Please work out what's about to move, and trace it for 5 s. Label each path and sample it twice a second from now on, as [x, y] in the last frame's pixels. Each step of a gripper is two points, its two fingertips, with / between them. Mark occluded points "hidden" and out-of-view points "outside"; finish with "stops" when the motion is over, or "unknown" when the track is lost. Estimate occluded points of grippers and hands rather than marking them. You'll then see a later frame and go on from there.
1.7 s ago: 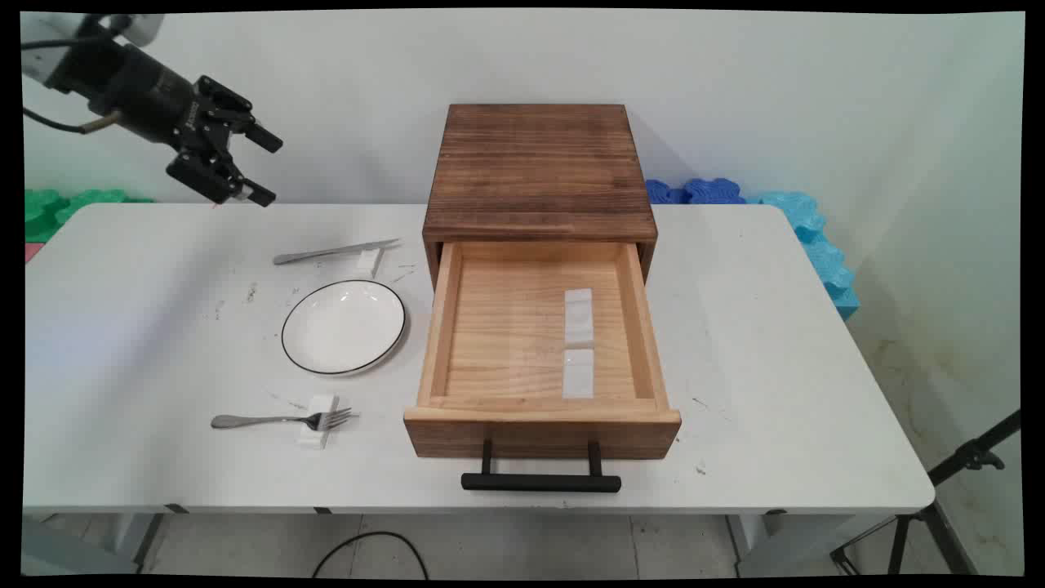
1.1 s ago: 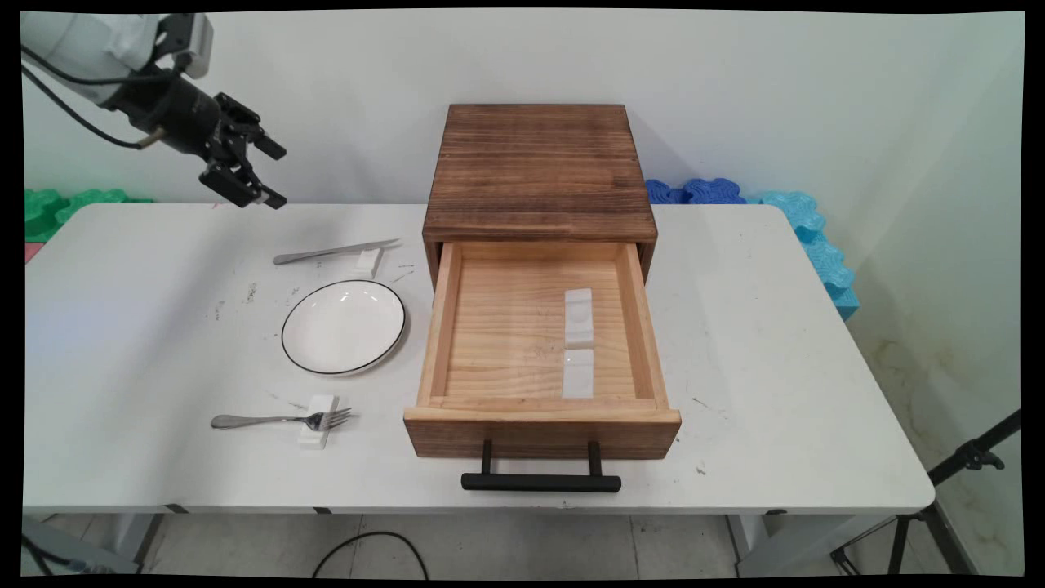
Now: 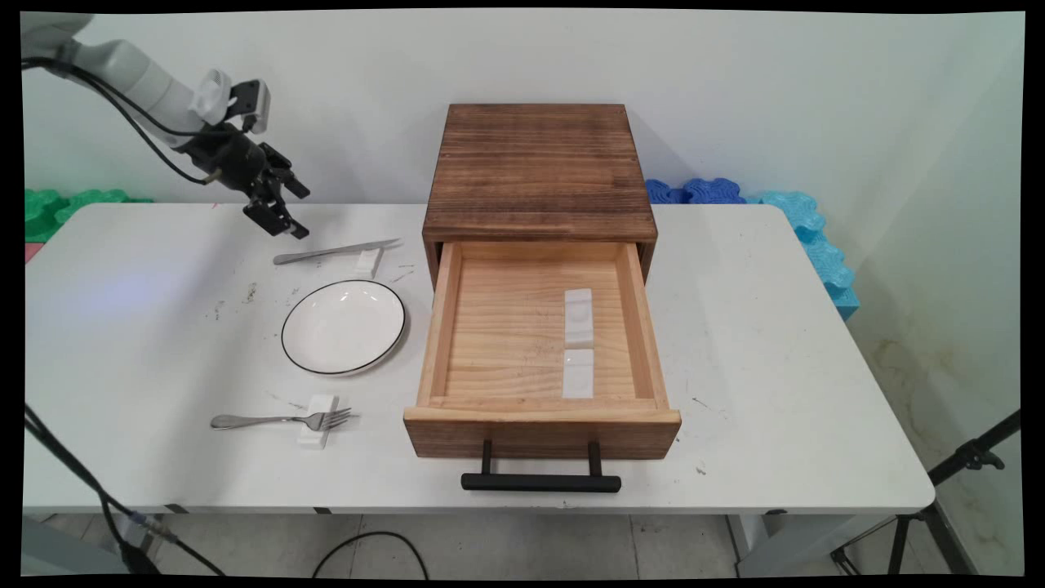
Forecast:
silver table knife: [336, 250] [336, 250] [336, 250] [336, 250] [336, 250] [337, 250] [337, 251] [327, 244] [313, 237] [297, 232] [281, 225]
black robot gripper: [304, 234]/[305, 194] [311, 242]/[315, 204] [319, 250]/[325, 213] [326, 257]/[334, 221] [332, 258]/[340, 229] [341, 254]/[346, 247] [340, 254]/[345, 247] [331, 248]/[336, 241] [316, 240]/[323, 234] [300, 235]/[307, 229] [284, 230]/[292, 224]

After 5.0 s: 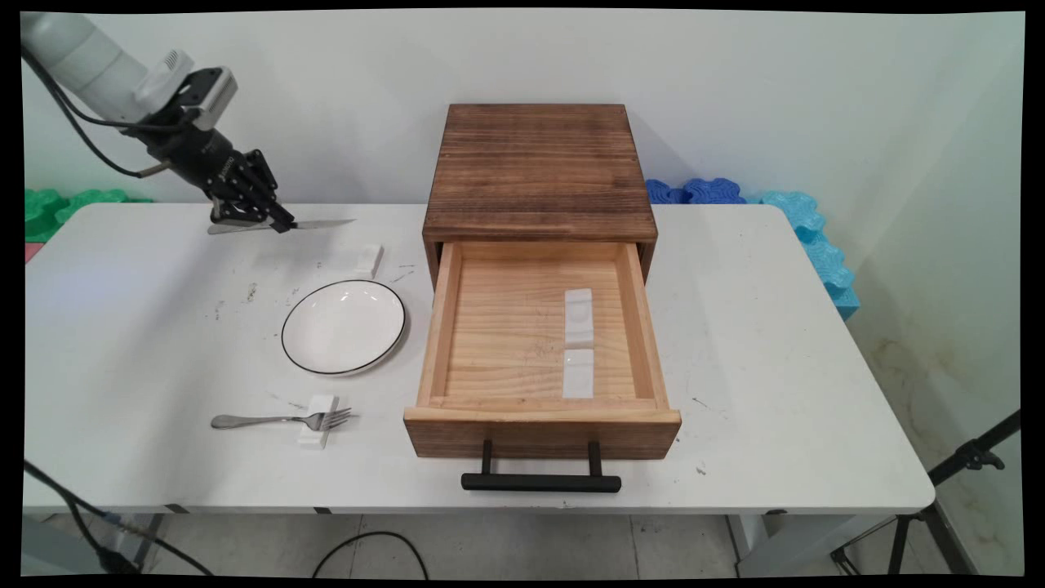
silver table knife: [281, 225] [285, 218] [304, 213] [346, 212] [392, 219] [435, 231] [476, 244] [508, 256] [528, 263] [539, 268] [546, 278]
black robot gripper: [284, 230]/[292, 224] [290, 223]/[298, 216] [307, 218]/[316, 210] [348, 217]/[358, 209] [394, 224]/[403, 216] [437, 236]/[446, 228] [478, 249]/[486, 241] [509, 261]/[516, 252] [530, 268]/[538, 260] [542, 273]/[549, 265] [549, 283]/[554, 274]

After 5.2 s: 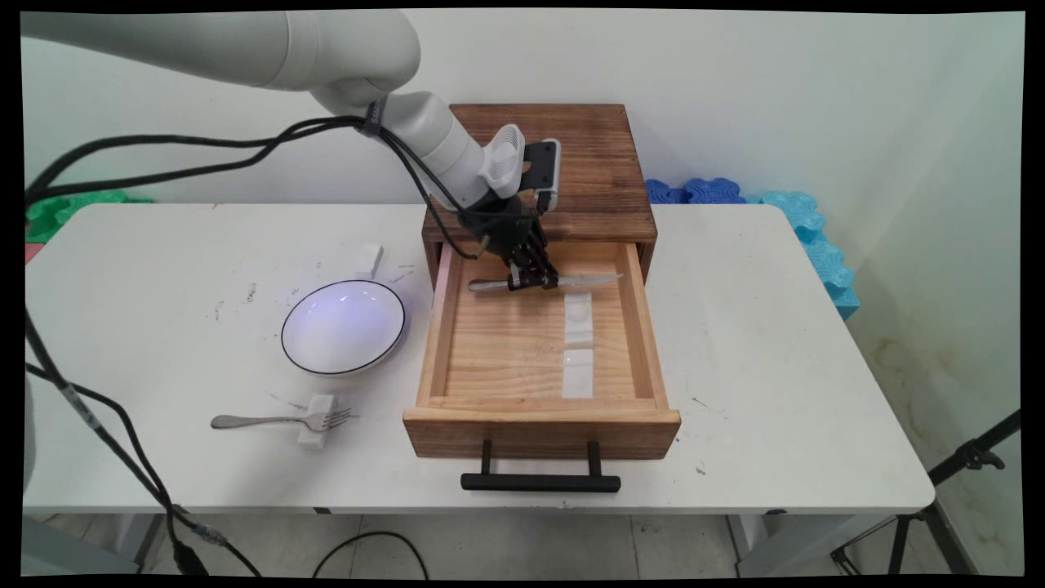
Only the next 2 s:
silver table knife: [547, 283] [549, 289] [553, 295] [557, 299] [560, 301]
black robot gripper: [550, 287]/[555, 279] [552, 294]/[557, 285] [556, 300]/[561, 292] [560, 304]/[565, 296] [565, 305]/[570, 297]

